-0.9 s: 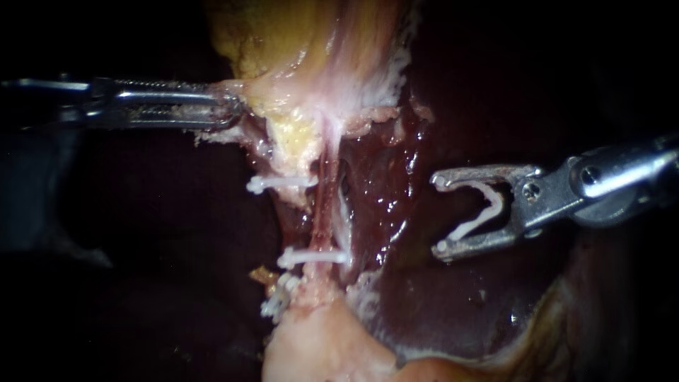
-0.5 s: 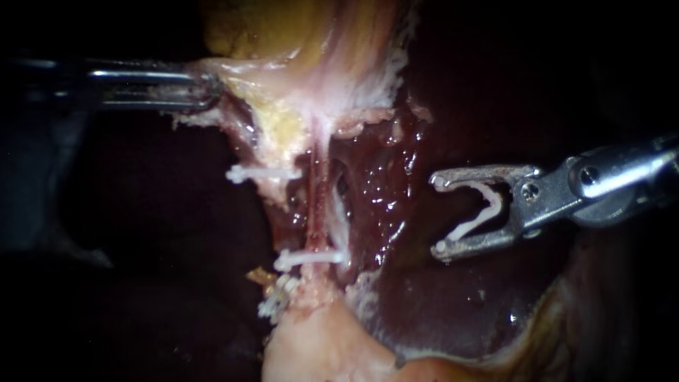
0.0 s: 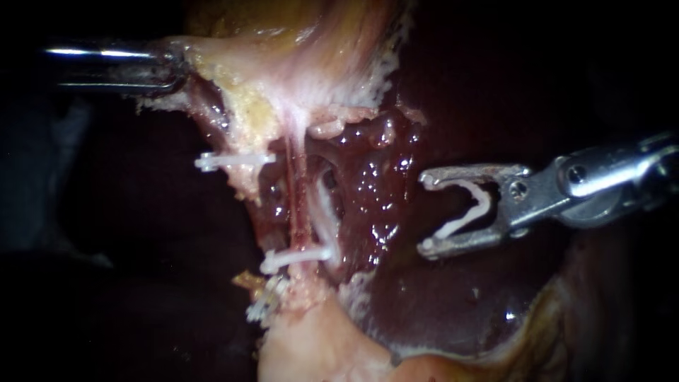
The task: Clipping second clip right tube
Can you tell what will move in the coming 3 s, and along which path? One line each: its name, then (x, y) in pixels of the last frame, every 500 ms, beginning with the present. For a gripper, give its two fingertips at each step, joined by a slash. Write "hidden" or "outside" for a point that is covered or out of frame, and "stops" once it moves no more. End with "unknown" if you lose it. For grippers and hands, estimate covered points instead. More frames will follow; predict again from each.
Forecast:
white surgical clip: (463, 208) (387, 239) (347, 245) (307, 251) (290, 283) (284, 289) (281, 275)
left gripper: (189, 57)/(185, 77) (191, 62)/(187, 82) (192, 64)/(188, 84) (194, 66)/(190, 86) stops
right gripper: (422, 179)/(421, 249) (351, 213)/(343, 275) (311, 221)/(303, 280) (270, 230)/(263, 284) (250, 262)/(246, 322) (242, 277)/(240, 320) (238, 275)/(236, 288)

